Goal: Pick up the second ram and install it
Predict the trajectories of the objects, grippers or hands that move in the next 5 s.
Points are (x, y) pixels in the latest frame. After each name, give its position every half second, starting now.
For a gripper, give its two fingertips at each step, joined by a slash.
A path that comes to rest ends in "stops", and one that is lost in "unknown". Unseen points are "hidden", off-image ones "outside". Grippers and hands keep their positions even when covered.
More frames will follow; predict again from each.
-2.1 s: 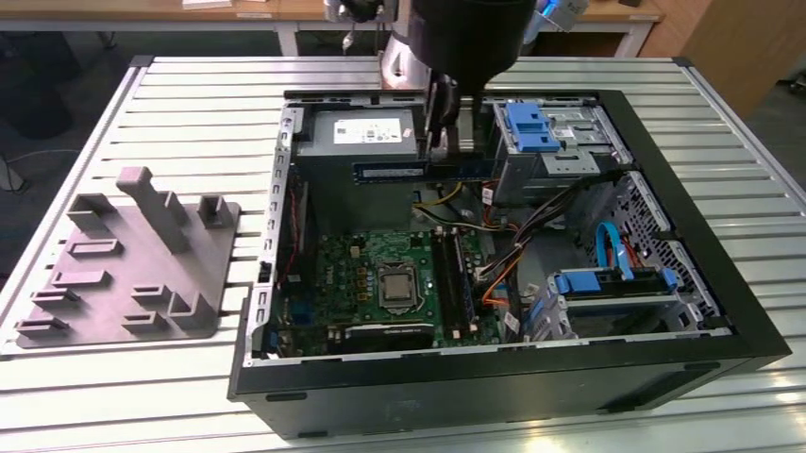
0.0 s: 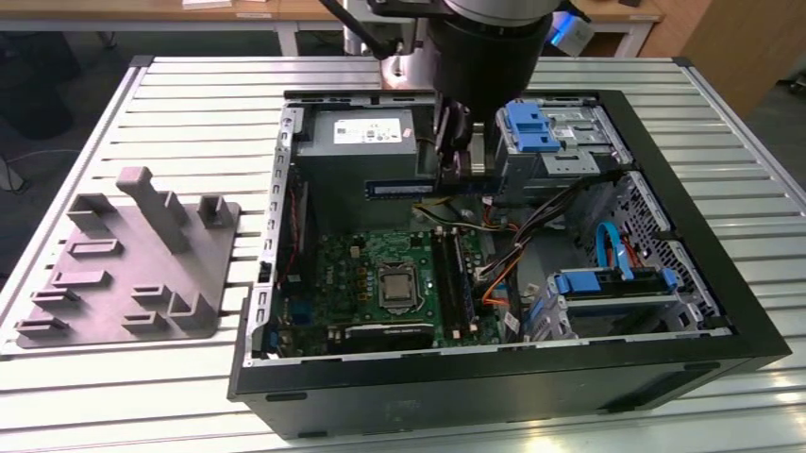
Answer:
blue RAM stick: (433, 187) (434, 192) (435, 196) (436, 200) (435, 204) (435, 207) (435, 210) (434, 214) (433, 217) (433, 222) (433, 224)
gripper: (443, 195)/(444, 198) (444, 199)/(445, 203) (445, 204)/(445, 207) (444, 208)/(445, 211) (444, 211)/(445, 214) (444, 213)/(445, 217) (444, 216)/(445, 219) (444, 219)/(445, 222) (444, 223)/(444, 226) (443, 228)/(444, 231) (443, 231)/(444, 234)

